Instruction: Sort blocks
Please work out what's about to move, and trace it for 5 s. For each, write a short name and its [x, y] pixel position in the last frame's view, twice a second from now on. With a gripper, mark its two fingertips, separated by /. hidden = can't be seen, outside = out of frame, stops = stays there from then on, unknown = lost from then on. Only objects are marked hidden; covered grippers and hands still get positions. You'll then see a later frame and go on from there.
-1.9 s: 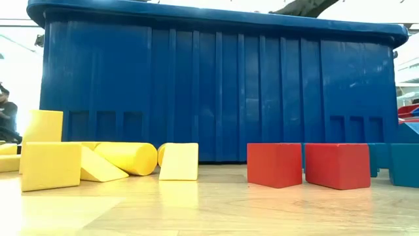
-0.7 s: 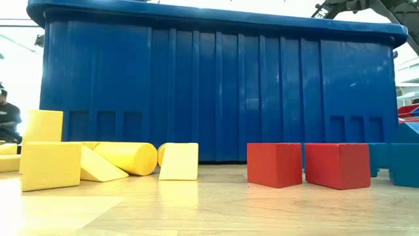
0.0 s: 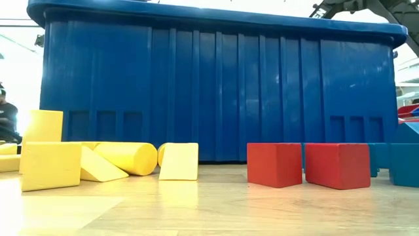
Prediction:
red cube: hidden hidden hidden hidden hidden hidden hidden [318, 73] [317, 117] [316, 162] [316, 162]
right gripper: outside outside outside outside [285, 66]/[265, 66] outside outside [325, 45]/[302, 44] [308, 24]/[293, 23] [290, 3]/[284, 1] [283, 32]/[266, 32]

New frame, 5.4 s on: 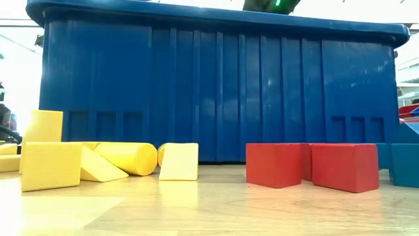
blue plastic bin: [217, 87] [217, 87] [217, 87] [217, 87] [217, 87] [217, 87] [217, 87] [217, 87] [217, 87] [218, 83] [220, 68]
red cube: [316, 162] [316, 162] [316, 162] [316, 162] [316, 162] [316, 162] [316, 162] [316, 162] [316, 162] [318, 162] [325, 160]
red triangular block: hidden hidden hidden hidden hidden hidden hidden hidden hidden [310, 128] [319, 131]
red rectangular block: [345, 167] [345, 167] [345, 167] [345, 167] [345, 167] [345, 167] [345, 167] [345, 167] [347, 167] [355, 168] [355, 168]
right gripper: [278, 56]/[252, 56] outside outside outside outside outside [272, 52]/[257, 52] outside outside [303, 101]/[296, 101] [306, 37]/[297, 31]

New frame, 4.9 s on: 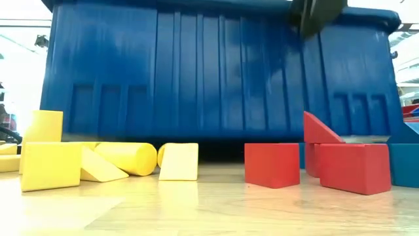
blue plastic bin: [220, 68] [220, 69] [221, 69] [221, 69] [221, 69] [221, 69] [221, 69] [223, 70] [228, 71] stops

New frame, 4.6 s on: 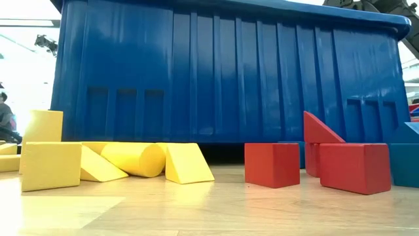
red triangular block: [319, 131] [319, 131] [319, 131] [319, 131] [319, 131] [320, 134] [323, 143] [325, 149] stops
long red block: hidden hidden hidden hidden hidden [318, 122] [317, 156] [319, 161] stops
right gripper: outside outside outside outside outside [311, 125]/[308, 122] [313, 87]/[307, 85] [329, 21]/[311, 18] outside outside outside

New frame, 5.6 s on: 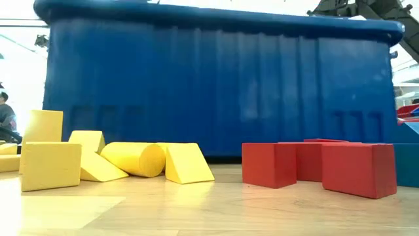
blue plastic bin: [218, 83] [211, 87] [210, 89] stops
right gripper: outside outside outside outside outside [259, 82]/[242, 82] [249, 45]/[234, 45] outside outside [272, 121]/[283, 122] outside

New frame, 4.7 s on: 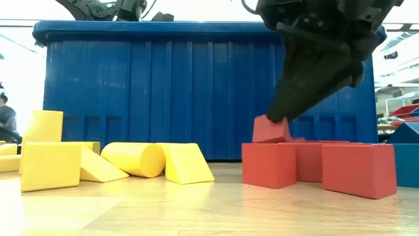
right gripper: [272, 121]/[283, 122] outside outside [282, 38]/[252, 36] outside outside outside outside outside [268, 46]/[254, 46] outside

